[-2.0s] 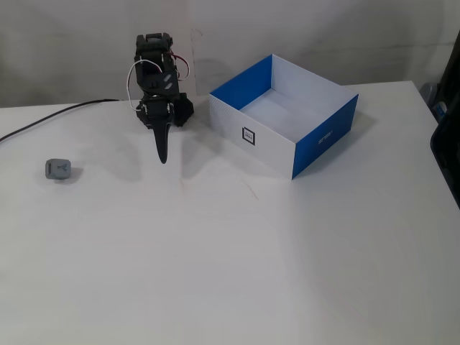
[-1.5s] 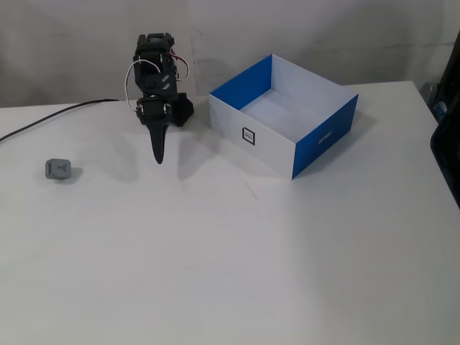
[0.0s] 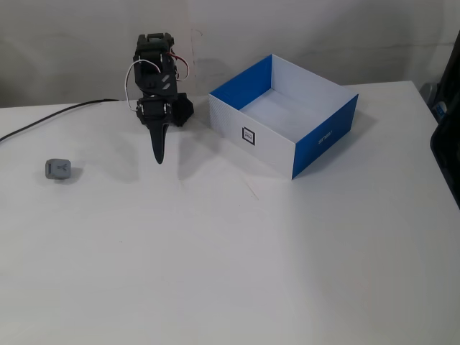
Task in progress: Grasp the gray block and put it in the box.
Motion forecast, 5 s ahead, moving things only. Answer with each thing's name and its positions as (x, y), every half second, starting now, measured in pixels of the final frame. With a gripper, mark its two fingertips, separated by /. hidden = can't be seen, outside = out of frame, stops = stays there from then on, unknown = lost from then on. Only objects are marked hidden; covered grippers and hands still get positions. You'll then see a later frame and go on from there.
black robot gripper: (160, 164)/(160, 162) (165, 163)/(165, 162) (147, 163)/(149, 163) (124, 146)/(128, 148) (89, 124)/(103, 130) (76, 123)/(101, 128) (54, 112)/(101, 123) (44, 116)/(99, 127) (41, 124)/(97, 133) (37, 133)/(96, 140) (30, 142)/(89, 147)

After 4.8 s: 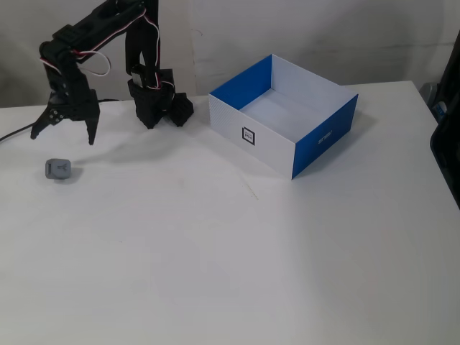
gray block: (58, 169) (58, 169) (58, 169) (58, 169) (58, 169) (61, 169) (72, 169) (75, 158) (84, 147) (106, 134) (177, 81)
black robot gripper: (32, 139)/(91, 144) (27, 147)/(86, 151) (27, 153)/(86, 157) (28, 159)/(86, 162) (32, 165)/(85, 165) (48, 171)/(84, 167) (61, 171)/(83, 168) (64, 161)/(87, 156) (73, 152)/(95, 144) (96, 140)/(116, 129) (174, 83)/(179, 78)

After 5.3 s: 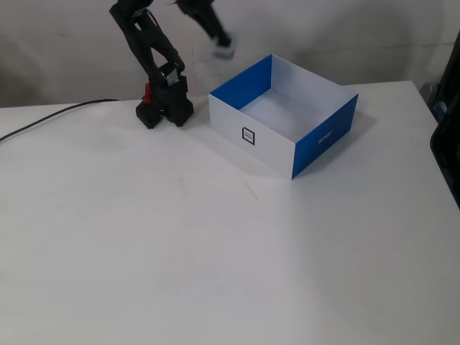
gray block: (224, 47) (265, 26) (294, 29) (280, 80) (270, 103) stops
black robot gripper: (226, 45)/(221, 43) (270, 23)/(256, 28) (302, 25)/(284, 33) (316, 25)/(290, 40) (285, 35)/(268, 45) (226, 54)/(224, 55) (164, 69)/(164, 68) (152, 96)/(153, 95) (157, 129)/(158, 127) (157, 158)/(158, 156) (152, 163)/(153, 162)

